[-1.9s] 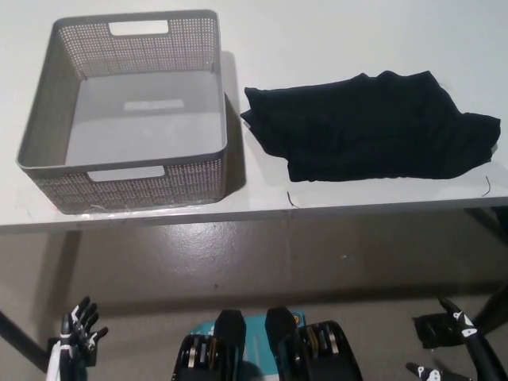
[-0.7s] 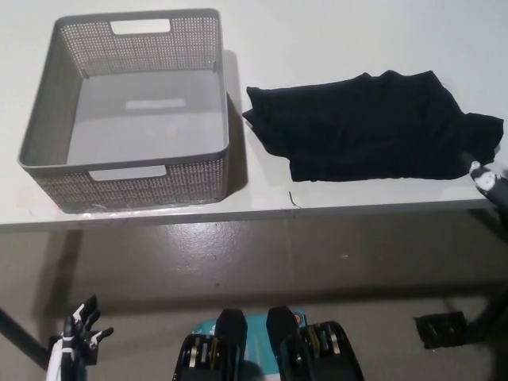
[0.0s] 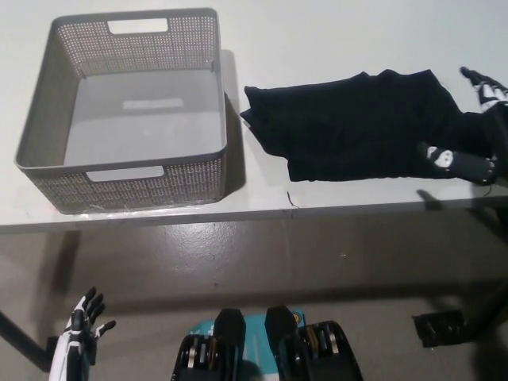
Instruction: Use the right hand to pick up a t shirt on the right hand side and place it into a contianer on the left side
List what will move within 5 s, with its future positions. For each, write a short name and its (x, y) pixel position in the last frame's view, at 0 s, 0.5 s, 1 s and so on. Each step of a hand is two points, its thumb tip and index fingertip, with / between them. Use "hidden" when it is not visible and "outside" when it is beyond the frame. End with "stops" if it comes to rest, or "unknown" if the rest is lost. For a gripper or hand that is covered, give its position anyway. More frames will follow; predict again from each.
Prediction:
black t-shirt: (371, 130) (371, 130) (371, 130) (373, 130) (373, 130) (361, 126) (351, 122) (346, 120) (344, 119) (333, 130) (329, 138)
left hand: (79, 311)/(94, 288) (79, 311)/(94, 288) (82, 303)/(98, 279) (85, 296)/(103, 274) (88, 296)/(107, 275) (96, 296)/(113, 275) (103, 291)/(117, 271) (106, 291)/(118, 271) (105, 294)/(118, 274) (107, 296)/(116, 276) (109, 300)/(116, 280)
right hand: (419, 147)/(462, 69) (395, 164)/(431, 87) (387, 179)/(421, 111) (388, 193)/(428, 133) (387, 194)/(431, 137) (369, 181)/(414, 128) (361, 171)/(401, 124) (375, 157)/(399, 122) (394, 139)/(408, 117) (400, 129)/(412, 117) (396, 125)/(408, 115)

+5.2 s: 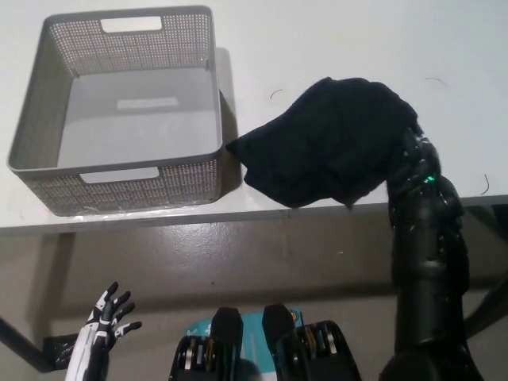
black t-shirt: (328, 141) (335, 121) (339, 30) (273, 3) (144, 53) (131, 91) (129, 113) (131, 114) (130, 115) (130, 116) (127, 117)
left hand: (110, 302)/(117, 283) (111, 304)/(117, 285) (114, 306)/(120, 289) (118, 313)/(122, 296) (158, 315)/(162, 296) (175, 321)/(180, 303) (175, 329)/(182, 312) (163, 338)/(171, 322) (151, 342)/(155, 326) (119, 343)/(125, 326) (106, 345)/(110, 325)
right hand: (394, 124)/(405, 113) (386, 95)/(399, 84) (392, 24)/(407, 8) outside (183, 9)/(195, 0) (158, 17)/(164, 15) (151, 7)/(157, 21) (189, 16)/(215, 0) (283, 114)/(324, 52) (386, 310)/(414, 242) (405, 379)/(436, 369)

